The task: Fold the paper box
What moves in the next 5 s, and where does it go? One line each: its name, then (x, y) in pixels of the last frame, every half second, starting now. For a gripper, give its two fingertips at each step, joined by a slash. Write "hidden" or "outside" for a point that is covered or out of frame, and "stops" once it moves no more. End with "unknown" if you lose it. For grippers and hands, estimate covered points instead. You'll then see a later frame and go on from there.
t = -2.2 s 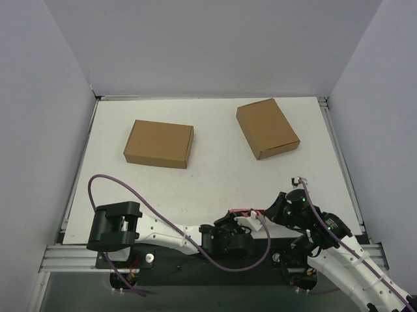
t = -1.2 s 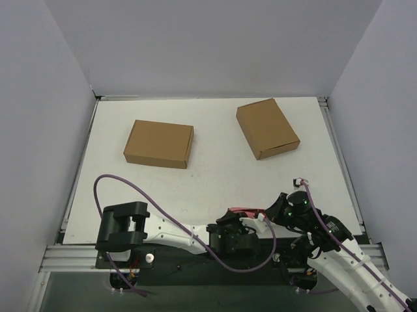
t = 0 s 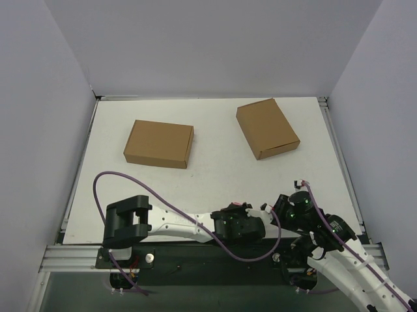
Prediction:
pink paper box: (248, 214) (248, 214) (248, 215) (248, 216) (249, 217) hidden hidden (249, 227) (246, 223) (247, 223) (250, 223)
robot's left gripper: (231, 207)/(231, 207) (234, 207)/(234, 207) (234, 207)/(234, 207) (233, 207)/(233, 207) (235, 209)/(235, 209) (235, 211)/(235, 211) (228, 213)/(229, 216) (208, 212)/(214, 223) (185, 188)/(197, 195) (183, 183)/(195, 190) (182, 182)/(193, 188)
robot's right gripper: (264, 217)/(267, 218) (267, 217)/(271, 218) (269, 219)/(272, 219) (271, 217)/(271, 217) (270, 219)/(270, 219) (272, 218)/(280, 219) (268, 214)/(277, 215) (254, 217)/(266, 217) (230, 228)/(243, 221) (232, 231)/(243, 223) (241, 226)/(244, 224)

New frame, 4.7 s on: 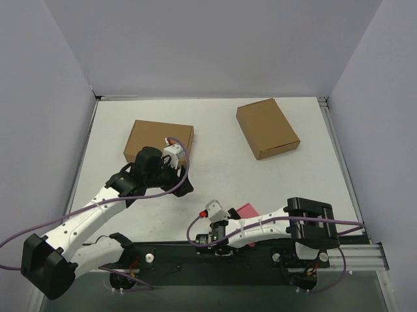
pink paper box: (248, 223) (250, 224) (239, 227) (236, 226) (228, 227) (225, 227) (224, 228) (225, 229) (225, 230) (227, 227) (228, 228)
robot's left gripper: (182, 182)/(193, 189) (181, 182)/(192, 188) (186, 184)/(196, 191) (189, 188)/(198, 195) (194, 214)/(203, 221) (198, 215)/(207, 223) (197, 218)/(206, 226) (205, 216)/(213, 226) (208, 217)/(216, 225) (205, 214)/(214, 223) (207, 219)/(215, 227)
robot's right gripper: (236, 230)/(244, 224) (242, 225)/(243, 224) (237, 221)/(238, 220) (229, 224)/(229, 224) (231, 218)/(231, 218) (232, 216)/(232, 216) (227, 217)/(228, 217) (217, 223)/(225, 219) (217, 222)/(227, 218) (224, 221)/(236, 217) (224, 219)/(237, 218)

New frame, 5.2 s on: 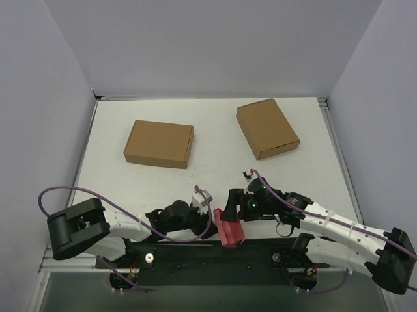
pink paper box: (229, 228) (229, 230) (229, 232) (229, 233) (229, 234) (231, 230) (235, 229) (231, 236) (230, 245) (228, 237) (222, 213)
robot's left gripper: (212, 221)/(220, 230) (215, 223)/(223, 232) (214, 220)/(223, 229) (219, 219)/(227, 228) (219, 219)/(228, 228) (217, 211)/(225, 221) (208, 207)/(216, 217) (204, 204)/(209, 223) (212, 225)/(211, 242) (218, 240)/(216, 247) (208, 210)/(210, 219)
robot's right gripper: (222, 218)/(234, 217) (218, 224)/(229, 221) (221, 227)/(234, 222) (222, 236)/(235, 229) (220, 234)/(233, 229) (226, 228)/(232, 225) (235, 228)/(239, 226) (232, 238)/(233, 234) (232, 248)/(232, 244) (232, 249)/(232, 246) (245, 213)/(258, 204)

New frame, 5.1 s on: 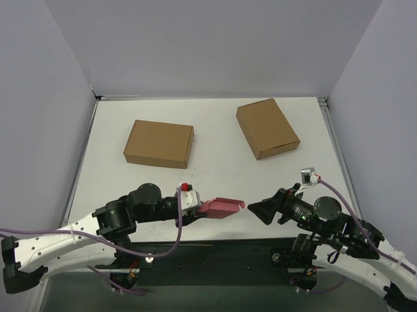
pink paper box: (220, 208) (216, 202) (221, 206) (224, 212) (225, 215) (228, 215) (230, 216) (230, 216) (233, 215) (235, 212) (237, 211)
robot's left gripper: (206, 205)/(209, 214) (203, 199)/(206, 208) (209, 201)/(210, 209) (215, 207)/(214, 215) (216, 209)/(215, 216) (208, 189)/(212, 206) (222, 188)/(225, 202) (222, 191)/(223, 198) (224, 197)/(224, 197) (227, 196)/(227, 196) (230, 195)/(230, 195)
robot's right gripper: (248, 206)/(260, 201) (235, 202)/(249, 199) (242, 207)/(254, 203) (239, 219)/(252, 206) (230, 224)/(235, 216) (235, 225)/(238, 221) (236, 227)/(239, 222) (236, 227)/(239, 223) (237, 226)/(240, 222) (241, 222)/(244, 219) (244, 220)/(247, 217)

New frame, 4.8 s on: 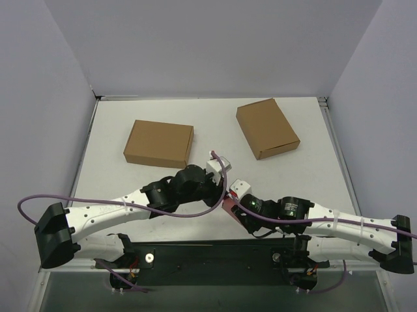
robot's left gripper: (228, 195)/(229, 195) (230, 195)/(230, 195) (230, 196)/(230, 196) (230, 198)/(230, 199) (229, 200)/(229, 200) (229, 201)/(229, 201) (227, 201)/(228, 202) (224, 205)/(224, 205) (215, 204)/(215, 204) stops
robot's right gripper: (242, 220)/(246, 217) (244, 221)/(247, 217) (244, 222)/(247, 218) (244, 223)/(247, 220) (243, 225)/(246, 221) (243, 225)/(247, 222) (242, 226)/(246, 222) (241, 228)/(244, 224) (231, 223)/(235, 219) (227, 221)/(240, 209) (239, 219)/(254, 212)

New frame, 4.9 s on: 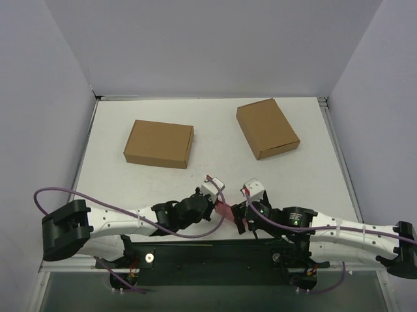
pink paper box: (229, 213) (231, 213) (232, 214) (232, 214) (232, 214) (235, 212) (237, 211) stops
robot's right gripper: (235, 220)/(251, 211) (249, 219)/(256, 217) (244, 218)/(250, 217) (245, 218)/(247, 217) (248, 219)/(250, 218) (250, 216)/(250, 216) (254, 211)/(254, 211) (255, 209)/(255, 209) stops

